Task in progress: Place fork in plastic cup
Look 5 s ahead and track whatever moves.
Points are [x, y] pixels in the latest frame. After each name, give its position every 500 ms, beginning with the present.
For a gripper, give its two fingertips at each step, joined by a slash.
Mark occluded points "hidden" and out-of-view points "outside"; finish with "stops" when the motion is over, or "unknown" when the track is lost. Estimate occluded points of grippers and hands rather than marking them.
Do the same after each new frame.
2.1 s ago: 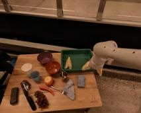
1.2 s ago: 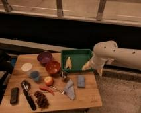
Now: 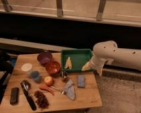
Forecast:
robot's right gripper: [85, 70]/[100, 74] [72, 79]/[88, 77] [57, 94]/[73, 86] [56, 96]/[71, 87] [48, 95]/[63, 85] [47, 95]/[61, 84] [46, 94]/[59, 83] [47, 93]/[60, 83] [49, 92]/[61, 82] [52, 92]/[65, 83] [51, 93]/[63, 84]

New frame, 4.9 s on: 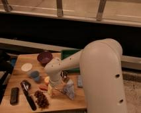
metal fork: [58, 90] [58, 90] [58, 90] [58, 90] [58, 90] [58, 90] [58, 90] [58, 90] [58, 90] [59, 89] [59, 85]
robot's right gripper: [51, 93]/[63, 84] [53, 92]/[65, 84] [54, 94]/[65, 84] [52, 95]/[63, 84] [56, 96]/[66, 84] [57, 96]/[67, 85] [55, 94]/[65, 83] [57, 93]/[62, 86] [59, 90]/[60, 88] [59, 89]/[60, 87] [59, 85]/[61, 83]

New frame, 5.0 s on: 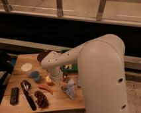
metal fork: [59, 85] [57, 81] [51, 77] [46, 74] [44, 73] [40, 72] [36, 71] [32, 72] [31, 72] [31, 71] [31, 71]
robot's right gripper: [59, 85]/[61, 83] [59, 81]/[60, 79] [52, 76]/[53, 74] [45, 71]/[46, 69] [42, 70]/[44, 68] [40, 70]/[42, 68] [36, 69]/[37, 68] [31, 69]/[33, 68] [29, 69]/[31, 67] [32, 69]/[34, 67] [30, 72]/[37, 66]

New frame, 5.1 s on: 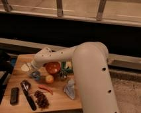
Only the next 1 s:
metal fork: [31, 71] [32, 71] [25, 80]
robot's right gripper: [29, 72]/[37, 66] [26, 74]/[36, 66] [26, 75]/[36, 66]

